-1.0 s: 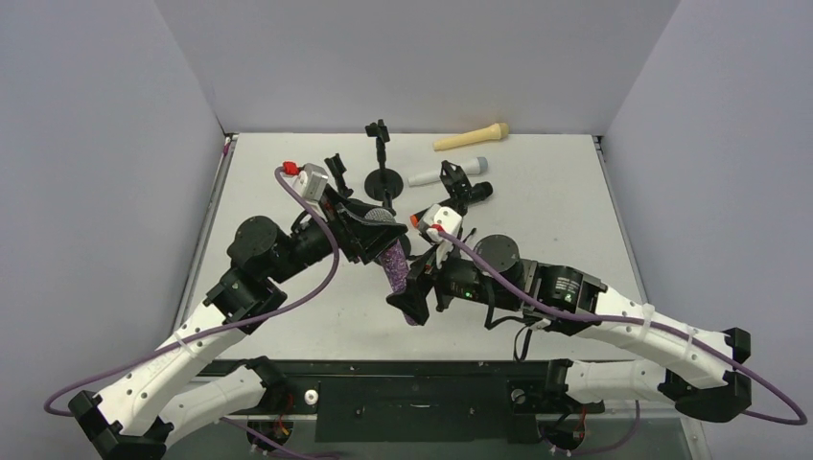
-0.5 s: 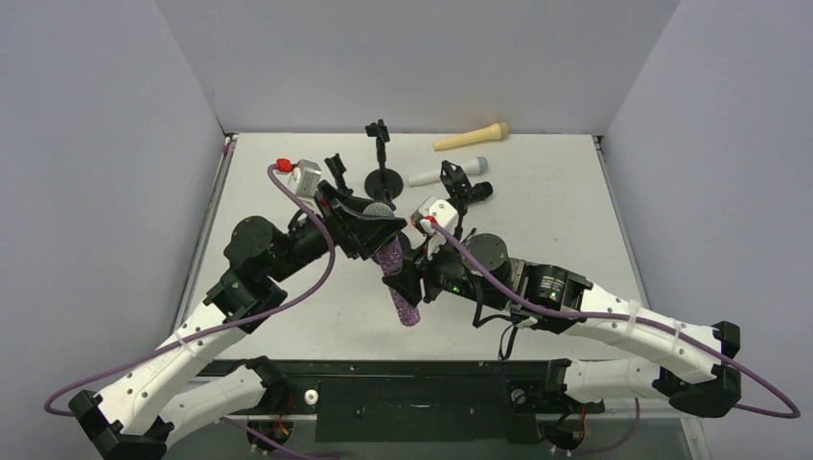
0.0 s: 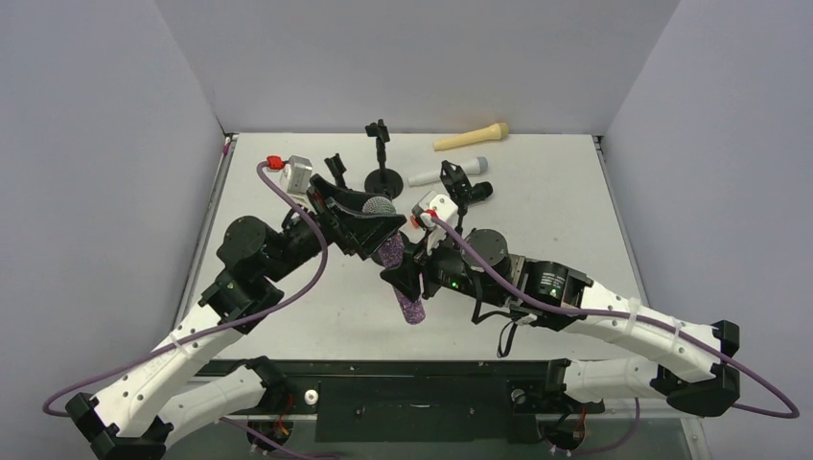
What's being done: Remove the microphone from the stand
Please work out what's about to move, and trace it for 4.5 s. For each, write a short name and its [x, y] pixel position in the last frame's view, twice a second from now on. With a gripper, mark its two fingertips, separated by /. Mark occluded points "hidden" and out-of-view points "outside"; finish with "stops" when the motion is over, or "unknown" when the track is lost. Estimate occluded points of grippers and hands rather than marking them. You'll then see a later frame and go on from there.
purple glitter microphone: [396, 259] [427, 224] [522, 139] [549, 150] [522, 198] [509, 209] [509, 211] stops
robot's left gripper: [388, 197]/[403, 214] [363, 182]/[385, 208] [357, 182]/[383, 204] [355, 198]/[385, 215] [358, 214]/[388, 232] [357, 223]/[388, 236] [346, 232]/[381, 239] [338, 227]/[374, 232] [326, 216]/[365, 217] [317, 178]/[358, 176]
robot's right gripper: [385, 270]/[395, 261] [413, 234]/[424, 227] [502, 143]/[514, 143] [537, 147]/[544, 154] [513, 194]/[520, 201] [499, 208]/[507, 214] [497, 207]/[512, 217] [499, 201]/[515, 211] [517, 159]/[534, 171] [515, 117]/[540, 128]

